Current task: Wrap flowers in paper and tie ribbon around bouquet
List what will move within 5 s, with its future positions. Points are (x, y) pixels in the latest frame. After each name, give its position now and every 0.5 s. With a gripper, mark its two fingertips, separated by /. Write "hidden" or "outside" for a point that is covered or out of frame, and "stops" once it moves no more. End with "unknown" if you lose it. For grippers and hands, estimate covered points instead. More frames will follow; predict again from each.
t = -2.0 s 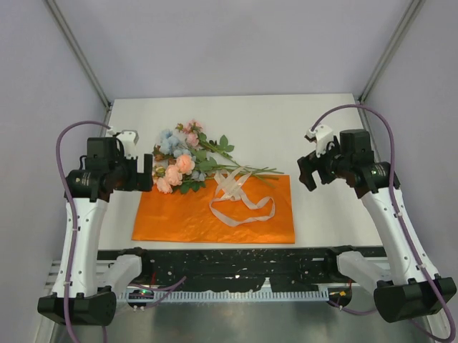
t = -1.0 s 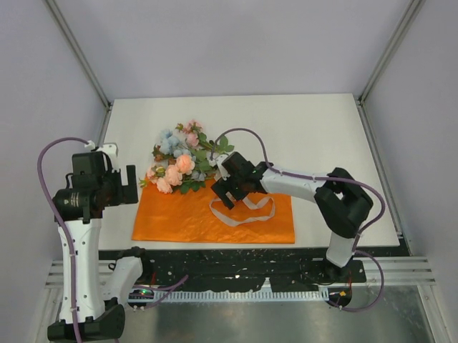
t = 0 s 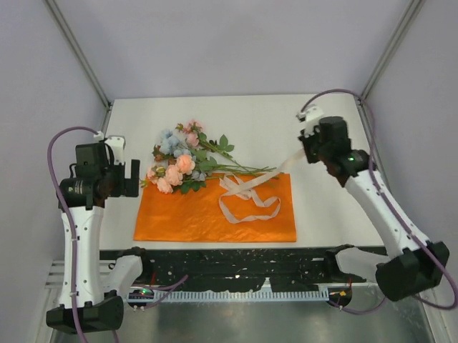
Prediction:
cream ribbon: (253, 192) (295, 182) (297, 185) (299, 191) (302, 191) (320, 188) (350, 189) (346, 190) stops
blue and pink flower bunch: (204, 153) (204, 153) (204, 153) (204, 153) (204, 153) (204, 153) (204, 153) (204, 153) (204, 153) (205, 152) (223, 145)
peach rose stem: (193, 179) (193, 179) (193, 179) (193, 179) (193, 179) (193, 179) (193, 179) (193, 179) (193, 179) (195, 178) (214, 168)
peach rose stem: (204, 169) (204, 169) (204, 169) (204, 169) (204, 169) (204, 169) (204, 169) (204, 169) (204, 169) (206, 167) (224, 158)
robot's left gripper: (104, 186)/(135, 187) (115, 167)/(144, 167) (118, 166)/(146, 167) (118, 169)/(146, 171) (117, 174)/(145, 176) (118, 171)/(146, 173) (122, 168)/(149, 171) (131, 175)/(156, 179) (134, 179)/(159, 182) (132, 176)/(156, 179) (130, 172)/(155, 176)
robot's right gripper: (305, 149)/(306, 148) outside (332, 171)/(333, 171) (280, 186)/(297, 171) (244, 202)/(255, 188) (326, 154)/(326, 154) (362, 164)/(366, 163) (275, 169)/(285, 150) (238, 176)/(243, 158) (241, 173)/(242, 163) (254, 161)/(254, 160)

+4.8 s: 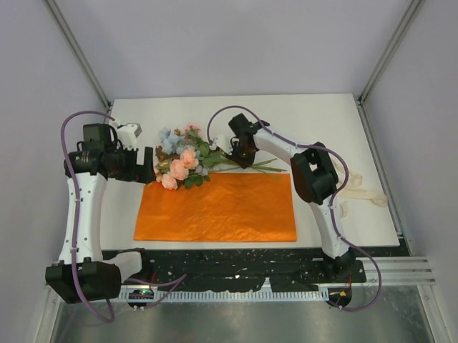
orange wrapping paper: (215, 208) (219, 204) (221, 202) (221, 202) (221, 202) (221, 202) (221, 202) (224, 201) (224, 202) (228, 207) (232, 213)
blue and pink flower bunch: (206, 151) (261, 131) (297, 119) (300, 120) stops
peach rose stem: (198, 175) (252, 151) (286, 136) stops
peach rose stem: (208, 164) (262, 143) (297, 129) stops
robot's left gripper: (130, 174)/(155, 177) (130, 171)/(155, 175) (129, 171)/(154, 175) (142, 177)/(165, 178) (159, 199)/(176, 188) (131, 189)/(145, 173) (148, 195)/(155, 184) (172, 185)/(174, 182) (172, 176)/(172, 176) (179, 184)/(179, 184) (181, 194)/(181, 194)
robot's right gripper: (245, 166)/(245, 165) (296, 148)/(296, 148) (325, 152)/(337, 141) (294, 161)/(308, 149) (270, 186)/(282, 174) (241, 188)/(251, 175) (236, 198)/(246, 191) (236, 198)/(246, 191) (247, 158)/(257, 145) (236, 184)/(237, 160) (235, 181)/(235, 156)

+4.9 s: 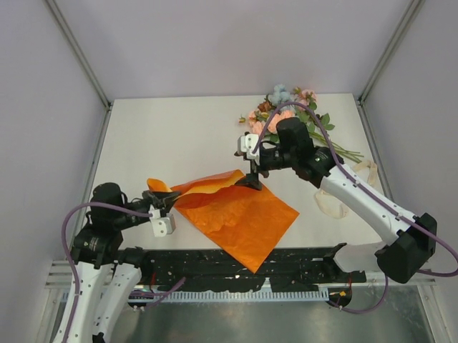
orange wrapping paper: (232, 213) (232, 213) (232, 213) (237, 204) (219, 149) (225, 166) (223, 178) (214, 180) (212, 187) (215, 194) (218, 191)
robot's left gripper: (181, 193)/(181, 194) (182, 193)/(182, 193) (183, 192)/(183, 192) (172, 170)/(181, 189) (116, 157)/(140, 153) (139, 164)/(158, 170) (154, 166)/(173, 164) (133, 170)/(150, 159) (131, 175)/(149, 168) (140, 182)/(145, 180) (149, 188)/(149, 188)
robot's right gripper: (235, 182)/(235, 155) (235, 189)/(234, 178) (229, 188)/(228, 180) (229, 169)/(229, 168) (217, 127)/(216, 126) (259, 217)/(259, 216) (254, 230)/(254, 229) (233, 241)/(233, 240) (251, 250)/(252, 229) (265, 219)/(271, 201) (277, 208)/(286, 194)

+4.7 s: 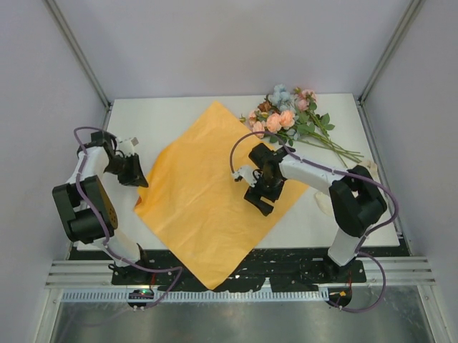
orange wrapping paper: (217, 195) (219, 187) (222, 180) (220, 180) (219, 181) (218, 182) (218, 183) (218, 186) (220, 188) (223, 189) (226, 191)
blue and pink flower bunch: (301, 120) (301, 120) (301, 120) (301, 120) (301, 120) (301, 120) (305, 117) (319, 103) (317, 91) (284, 96) (243, 113)
peach rose stem: (288, 136) (289, 136) (291, 136) (291, 136) (291, 136) (291, 136) (295, 134) (300, 126) stops
peach rose stem: (301, 129) (301, 129) (301, 129) (301, 129) (301, 129) (301, 129) (308, 125) (322, 109) (321, 95) (287, 98) (246, 115)
robot's left gripper: (147, 185)/(148, 185) (150, 182)/(150, 182) (150, 172)/(150, 172) (149, 173)/(149, 173) (148, 170)/(148, 170) (147, 169)/(147, 169) (149, 169)/(150, 168) (157, 172)/(157, 172) (166, 173)/(167, 173) (171, 176)/(171, 176) (173, 182)/(173, 182)
robot's right gripper: (266, 214)/(273, 198) (280, 198)/(289, 185) (276, 195)/(287, 182) (304, 151)/(319, 134) (319, 144)/(332, 129) (313, 149)/(324, 135) (324, 140)/(325, 139) (331, 132)/(333, 131) (324, 114)/(326, 114) (283, 110)/(285, 109) (236, 146)/(239, 146)

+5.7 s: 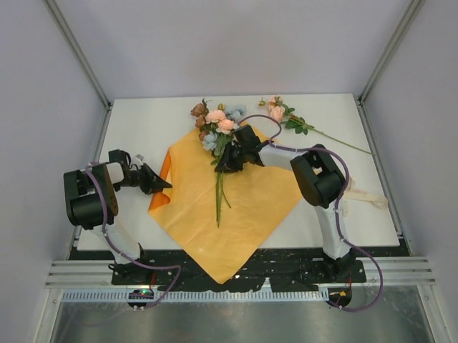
peach rose stem: (302, 124) (302, 124) (302, 124) (302, 124) (304, 124) (310, 125) (289, 130) (267, 136) (253, 140) (248, 139) (235, 139)
peach rose stem: (220, 150) (217, 149) (203, 158) (198, 165) (198, 164) (198, 164) (198, 164) (198, 164) (198, 163) (195, 154) (194, 141)
robot's left gripper: (171, 186)/(171, 186) (160, 182)/(166, 174) (130, 170)/(146, 161) (143, 153)/(163, 155) (143, 153)/(162, 156) (140, 150)/(158, 147) (163, 162)/(176, 155) (184, 178)/(193, 167) (196, 166)/(199, 161) (195, 152)/(195, 152) (193, 142)/(193, 142)
robot's right gripper: (216, 171)/(218, 172) (213, 165)/(224, 169) (249, 139)/(268, 140) (311, 126)/(328, 115) (314, 131)/(317, 128) (322, 126)/(323, 126) (287, 103)/(288, 103) (253, 146)/(254, 146) (252, 149)/(253, 149) (251, 149)/(252, 149) (230, 145)/(230, 145)

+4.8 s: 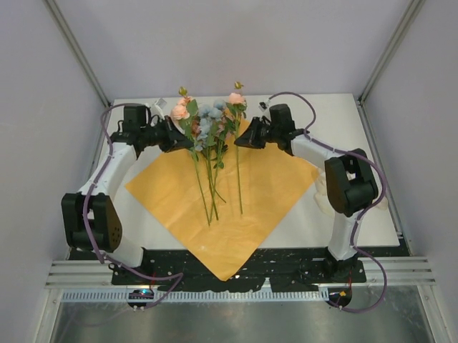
peach rose stem: (237, 136) (230, 146) (236, 151) stops
peach rose stem: (192, 143) (199, 138) (214, 144) (217, 145) (226, 149) stops
robot's left gripper: (192, 144)/(193, 144) (201, 137)/(201, 137) (215, 143)/(215, 142) (214, 137)/(219, 135) (175, 133)/(193, 138) (196, 239)/(189, 263) (207, 252)/(198, 267) (211, 257)/(208, 263) (209, 245)/(209, 245) (210, 246)/(208, 251) (206, 246)/(196, 256)
robot's right gripper: (236, 144)/(236, 144) (227, 156)/(228, 157) (227, 154)/(236, 160) (233, 159)/(244, 162) (239, 163)/(250, 163) (256, 181)/(266, 177) (258, 193)/(267, 187) (257, 193)/(266, 188) (260, 215)/(266, 197) (252, 254)/(248, 228) (251, 248)/(249, 222)

